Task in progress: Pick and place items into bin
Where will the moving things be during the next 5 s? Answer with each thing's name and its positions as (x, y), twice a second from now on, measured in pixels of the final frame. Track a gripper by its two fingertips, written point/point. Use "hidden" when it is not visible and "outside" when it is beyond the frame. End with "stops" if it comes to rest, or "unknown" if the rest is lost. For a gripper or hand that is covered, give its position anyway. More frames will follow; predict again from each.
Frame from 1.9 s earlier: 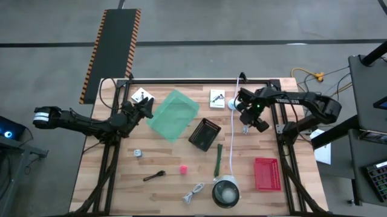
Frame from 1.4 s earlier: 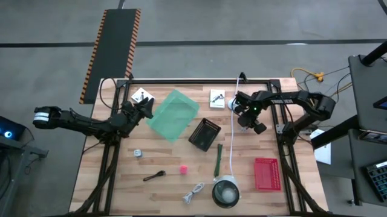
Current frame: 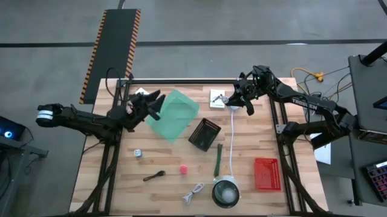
coiled white cable: (225, 99) (224, 97) (224, 95) (224, 94) (223, 93) (223, 92) (222, 93) (221, 92) (220, 90) (208, 96) (188, 105)
robot's left gripper: (162, 90)/(166, 94) (192, 89)/(195, 96) (215, 90)/(218, 96) (219, 89)/(222, 95) (219, 88)/(221, 94) (220, 86)/(222, 93) (221, 87)/(223, 93) (222, 90)/(222, 92) (220, 87)/(221, 87) (214, 91)/(214, 92) (190, 96)/(191, 96)
robot's right gripper: (224, 103)/(224, 103) (224, 101)/(224, 101) (223, 99)/(223, 99) (223, 99)/(223, 99) (222, 97)/(222, 96) (221, 96)/(221, 96) (221, 97)/(221, 97) (221, 97)/(221, 97) (221, 98)/(220, 95) (222, 100)/(221, 96) (222, 101)/(221, 97)

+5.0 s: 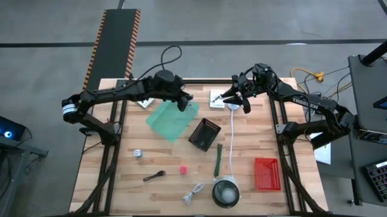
coiled white cable: (188, 105) (180, 111) (172, 121) (176, 118) stops
robot's left gripper: (190, 96)/(191, 96) (180, 105)/(180, 105) (176, 113)/(177, 113) (176, 112)/(178, 114) (175, 111)/(179, 114) stops

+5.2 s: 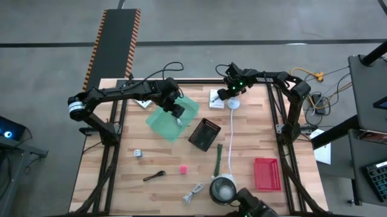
white product box: (216, 99) (216, 100) (217, 100) (218, 100) (220, 101) (222, 101) (222, 97) (221, 92) (220, 87) stops
robot's left gripper: (177, 111)/(181, 113) (177, 111)/(181, 113) (177, 111)/(181, 113) (177, 111)/(181, 113) (177, 111)/(181, 113) (177, 111)/(181, 113) (178, 110)/(181, 113) (194, 97)/(197, 99) (210, 88)/(212, 87) (212, 86)/(214, 85) (211, 83)/(214, 82)
robot's right gripper: (222, 99)/(226, 98) (222, 100)/(226, 98) (221, 104)/(223, 103) (226, 105)/(226, 105) (227, 105)/(227, 105) (225, 103)/(225, 103) (224, 97)/(224, 97) (224, 91)/(224, 91) (223, 86)/(223, 86) stops

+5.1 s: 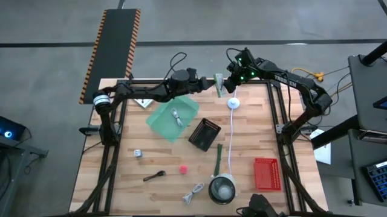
white product box: (220, 86) (220, 86) (220, 86) (220, 86) (219, 87) (218, 88) (218, 96) (217, 104) (215, 112) (211, 119) (206, 127)
robot's left gripper: (212, 82)/(214, 81) (213, 82)/(215, 81) (212, 81)/(215, 81) (213, 81)/(216, 80) (216, 83)/(219, 82) (216, 84)/(217, 83) (217, 85)/(217, 85) (217, 91)/(217, 91) (211, 114)/(212, 114) (205, 117)/(205, 117) (203, 123)/(204, 123)
robot's right gripper: (223, 85)/(223, 85) (223, 85)/(223, 85) (222, 86)/(222, 86) (222, 86)/(222, 86) (221, 88)/(221, 88) (222, 88)/(222, 88) (227, 90)/(227, 89) (230, 90)/(232, 87) stops

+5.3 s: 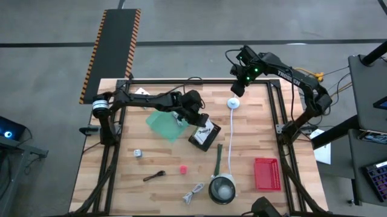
robot's left gripper: (204, 125)/(204, 126) (205, 128)/(206, 128) (206, 126)/(207, 127) (204, 126)/(209, 128) (201, 127)/(206, 129) (199, 125)/(204, 127) (198, 114)/(203, 118) (175, 105)/(179, 110) (151, 96)/(158, 100) (140, 93)/(148, 93) (138, 89)/(145, 91)

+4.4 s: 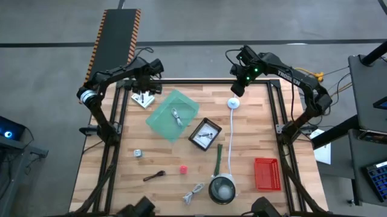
robot's left gripper: (140, 94)/(148, 95) (138, 89)/(146, 90) (137, 92)/(140, 98) (131, 100)/(133, 106) (135, 99)/(135, 105) (135, 102)/(134, 108) (137, 99)/(136, 105) (137, 97)/(137, 104) (137, 98)/(137, 105) (138, 100)/(138, 105) (143, 99)/(143, 99)

